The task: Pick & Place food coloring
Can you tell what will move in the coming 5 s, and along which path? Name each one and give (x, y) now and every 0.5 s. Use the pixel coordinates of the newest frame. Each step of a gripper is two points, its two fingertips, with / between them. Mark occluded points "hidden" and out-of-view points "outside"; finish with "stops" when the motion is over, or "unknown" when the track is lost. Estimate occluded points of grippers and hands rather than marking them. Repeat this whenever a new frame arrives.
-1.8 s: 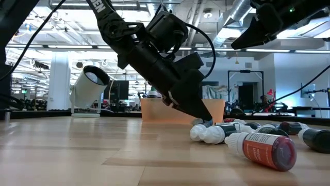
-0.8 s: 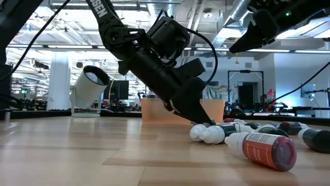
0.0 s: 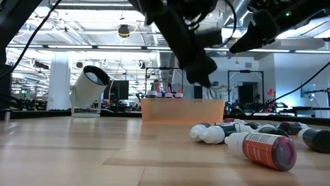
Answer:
dark food coloring bottle with white cap: (205, 84) (184, 89) hidden hidden hidden hidden hidden hidden hidden hidden hidden
robot's left gripper: (207, 84)/(209, 87) (184, 84)/(185, 87) (179, 88)/(180, 92) (178, 83)/(180, 88) (159, 77)/(160, 83) (130, 64)/(128, 72) (110, 83)/(110, 91) (120, 78)/(118, 87) stops
robot's right gripper: (230, 51)/(232, 52) (230, 51)/(232, 52) (230, 51)/(232, 52) (230, 51)/(231, 52) (226, 43)/(228, 46) (220, 52)/(220, 55) (204, 44)/(206, 48) (218, 84)/(222, 87) (228, 108)/(234, 111) (230, 115)/(236, 117) (232, 127)/(236, 128)

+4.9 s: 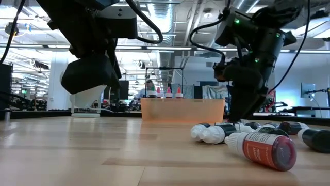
red food coloring bottle: (234, 122) (237, 122) (230, 115) (208, 93) (196, 80) (198, 85) (198, 92) hidden hidden hidden hidden
robot's left gripper: (118, 78)/(117, 87) (118, 77)/(116, 87) (118, 77)/(117, 87) (120, 75)/(119, 85) (126, 71)/(126, 81) (129, 71)/(128, 81) (131, 69)/(130, 79) (128, 79)/(127, 89) (162, 93)/(158, 102) (196, 86)/(188, 91) (224, 93)/(218, 99)
robot's right gripper: (232, 129)/(236, 129) (239, 128)/(240, 128) (232, 126)/(232, 125) (204, 97)/(204, 97) (191, 80)/(192, 79) (194, 86)/(196, 85) (194, 87)/(196, 87) (196, 86)/(199, 85) (228, 55)/(228, 57) (257, 32)/(256, 35) (270, 16)/(268, 18)

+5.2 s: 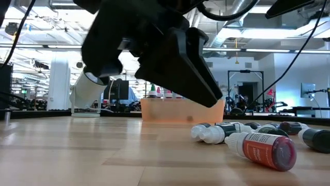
dark blue food coloring bottle: (201, 132) (188, 130) (179, 129) (176, 128) (156, 127) (150, 127) (148, 127) stops
robot's left gripper: (222, 96)/(216, 102) (214, 120)/(208, 128) (211, 114)/(207, 122) (187, 102)/(189, 106) (176, 125)/(177, 131) (172, 115)/(170, 122) (144, 103)/(140, 109) (139, 118)/(134, 125) (138, 120)/(127, 130) (148, 117)/(132, 128) (160, 118)/(140, 129)
robot's right gripper: (269, 16)/(267, 18) (269, 16)/(267, 18) (275, 19)/(272, 21) stops

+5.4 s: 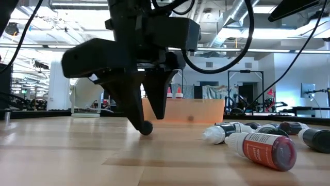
dark blue food coloring bottle: (146, 128) (146, 128) (146, 127) (142, 128) (140, 128) (144, 117) (152, 92) (165, 81) (178, 74) (185, 74) (189, 79)
robot's left gripper: (159, 119)/(140, 129) (158, 122)/(138, 130) (153, 139)/(132, 149) (146, 142)/(134, 148) (144, 143)/(137, 146) (154, 122)/(149, 125) (155, 92)/(152, 96) (166, 68)/(165, 71) (182, 72)/(182, 74) (189, 75)/(190, 76) (193, 78)/(195, 78)
robot's right gripper: (273, 18)/(270, 21) (273, 18)/(270, 21) (271, 23)/(268, 25) (266, 28)/(264, 30) stops

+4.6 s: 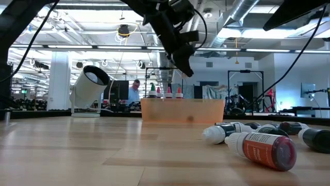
dark blue food coloring bottle: (186, 74) (190, 80) (187, 89) hidden hidden hidden hidden hidden hidden hidden hidden
robot's left gripper: (190, 75)/(191, 76) (193, 81)/(194, 81) (189, 89)/(191, 90) (188, 85)/(191, 87) (144, 71)/(143, 69) (91, 75)/(85, 71) (101, 37)/(90, 27) (100, 20)/(87, 9) stops
robot's right gripper: (267, 29)/(265, 30) (267, 28)/(265, 30) (267, 28)/(265, 30) (266, 27)/(264, 29) (267, 56)/(264, 57) (268, 66)/(263, 67) (296, 97)/(286, 96) (294, 110)/(283, 109) (296, 113)/(281, 113) (294, 141)/(281, 135) (291, 139)/(286, 137)

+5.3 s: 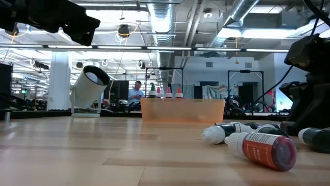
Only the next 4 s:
dark brown food coloring bottle: (295, 128) (250, 107) (211, 84) (199, 85) (199, 94) hidden hidden hidden hidden
robot's left gripper: (100, 21)/(86, 11) (104, 25)/(92, 16) (116, 42)/(111, 36) (118, 43)/(113, 36) (118, 43)/(114, 36) (118, 44)/(113, 36) (123, 56)/(118, 49) (169, 63)/(161, 60) (189, 110)/(181, 113)
robot's right gripper: (289, 137)/(283, 135) (246, 113)/(243, 111) (203, 88)/(203, 86) (191, 84)/(192, 82) (193, 96)/(194, 95) (193, 99)/(195, 98) (191, 91)/(194, 89) (211, 64)/(211, 65) (226, 68)/(225, 69)

